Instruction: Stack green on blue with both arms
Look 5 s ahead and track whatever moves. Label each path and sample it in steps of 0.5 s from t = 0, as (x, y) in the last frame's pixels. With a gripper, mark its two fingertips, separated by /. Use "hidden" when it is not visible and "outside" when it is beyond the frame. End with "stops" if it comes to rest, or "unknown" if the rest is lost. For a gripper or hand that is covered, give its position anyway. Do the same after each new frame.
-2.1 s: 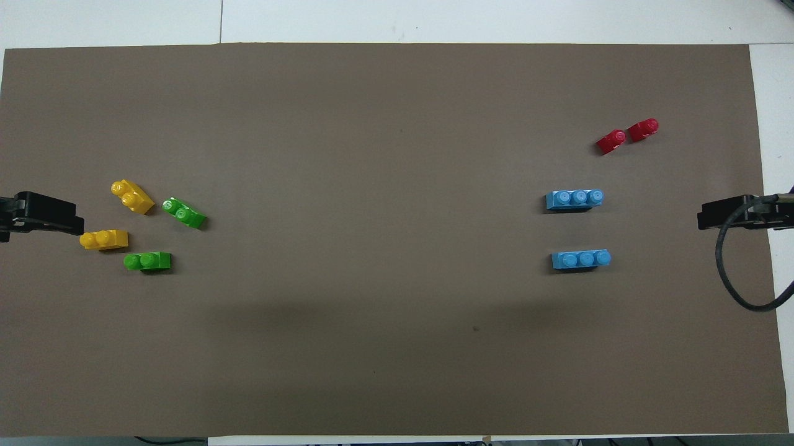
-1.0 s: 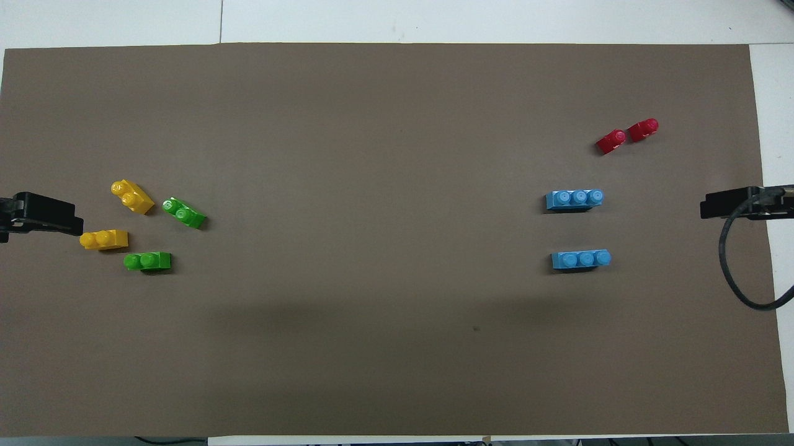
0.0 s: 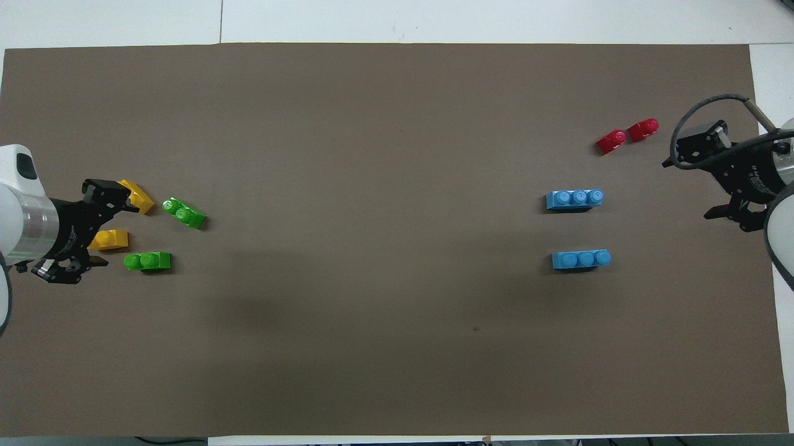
green toy brick: (185, 213) (185, 213) (185, 213) (185, 213) (185, 213) (185, 213) (185, 213) (185, 213) (185, 213) (183, 209) (171, 200)
robot's left gripper: (129, 208)/(99, 257) (168, 201)/(148, 246) (184, 200)/(163, 241) (187, 200)/(164, 238) (182, 197)/(159, 235) (190, 194)/(167, 231) (191, 192)/(171, 225) (188, 189)/(167, 223) (187, 198)/(175, 217) (185, 200)/(177, 213) (167, 185)/(159, 199)
robot's right gripper: (710, 210)/(670, 163) (663, 209)/(640, 159) (637, 197)/(624, 149) (623, 205)/(613, 160) (608, 212)/(598, 168) (600, 210)/(590, 168) (593, 212)/(584, 170) (593, 214)/(585, 173) (598, 214)/(591, 176) (592, 213)/(586, 179) (586, 205)/(583, 190)

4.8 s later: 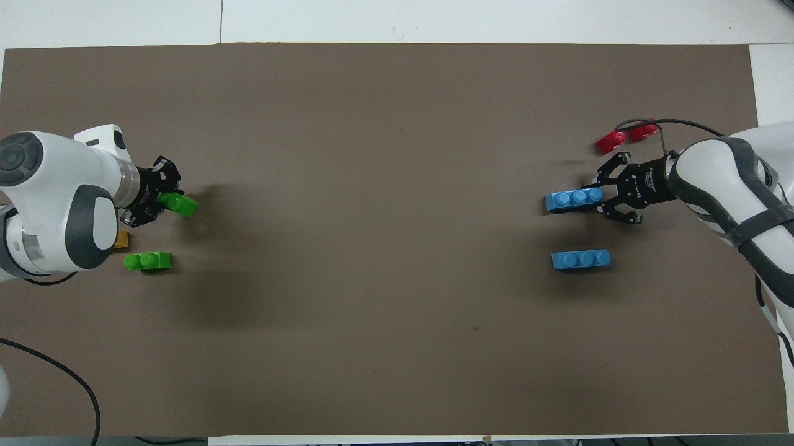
green toy brick: (177, 203) (159, 195) (118, 193) (143, 190) (165, 191) (236, 207) (309, 229) (334, 233) (363, 242) (381, 247) hidden
blue toy brick: (574, 198) (573, 198) (491, 195) (421, 217) (399, 230) (397, 237) stops
robot's left gripper: (176, 190)/(168, 204) (149, 182)/(139, 197) (120, 183)/(110, 201) (132, 181)/(130, 202) (160, 182)/(160, 203) (245, 203)/(246, 223) (300, 221)/(301, 240) (333, 229)/(336, 247) (357, 239)/(361, 256) (375, 248)/(378, 264) (376, 244)/(380, 260)
robot's right gripper: (586, 206)/(584, 190) (580, 202)/(577, 186) (506, 202)/(503, 185) (420, 226)/(419, 209) (417, 239)/(417, 223) (410, 246)/(409, 230) stops

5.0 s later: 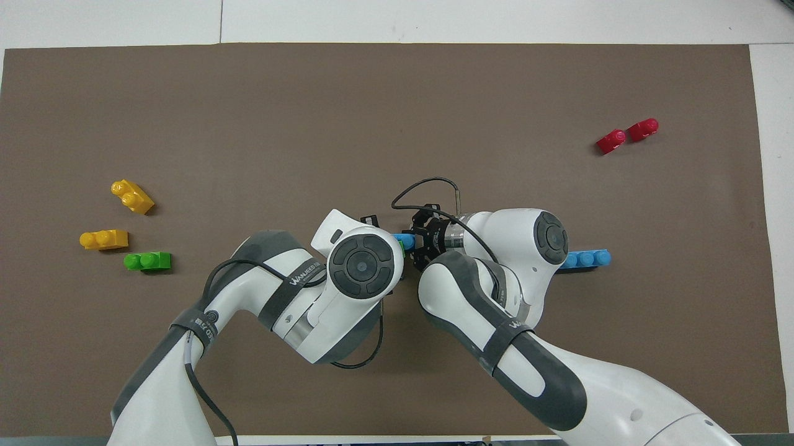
robot's left gripper: (376, 244)/(380, 260) (376, 243)/(379, 259) (372, 232)/(375, 248) (372, 232)/(375, 248) (372, 232)/(374, 248) (372, 232)/(375, 248) (371, 222)/(375, 254) (359, 214)/(364, 258) (324, 202)/(333, 250) (221, 190)/(217, 248) (141, 200)/(105, 253)
robot's right gripper: (406, 249)/(406, 233) (406, 249)/(406, 233) (406, 249)/(406, 233) (406, 249)/(406, 233) (407, 248)/(406, 233) (407, 249)/(406, 233) (407, 248)/(406, 233) (407, 249)/(406, 233) (407, 249)/(406, 233) (415, 253)/(415, 220) (453, 230)/(456, 184)

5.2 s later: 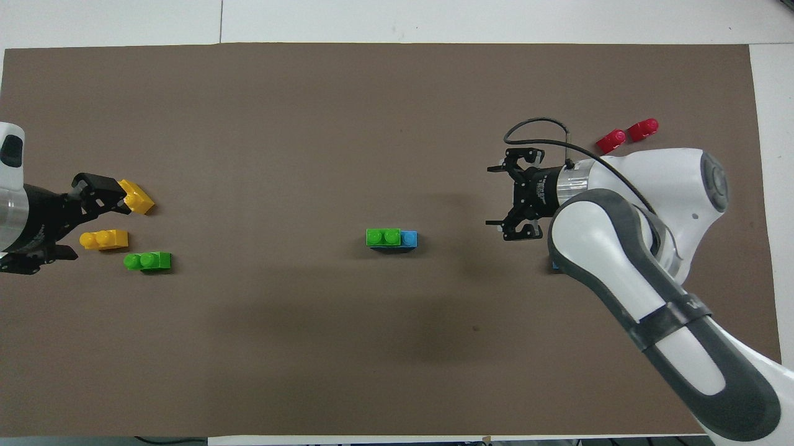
robot's left gripper: (120, 208)/(71, 250) (97, 227)/(37, 252) (94, 226)/(32, 247) (90, 224)/(27, 244) (78, 213)/(12, 233) (84, 211)/(18, 229) (80, 213)/(13, 223) (77, 215)/(9, 221) stops
robot's right gripper: (489, 220)/(491, 172) (589, 211)/(573, 162) (683, 211)/(639, 179) (737, 211)/(675, 202) (740, 201)/(674, 196) (741, 189)/(674, 184) (742, 188)/(675, 183) (732, 185)/(665, 182) (753, 179)/(687, 173) (763, 190)/(694, 186) (769, 195)/(699, 191)

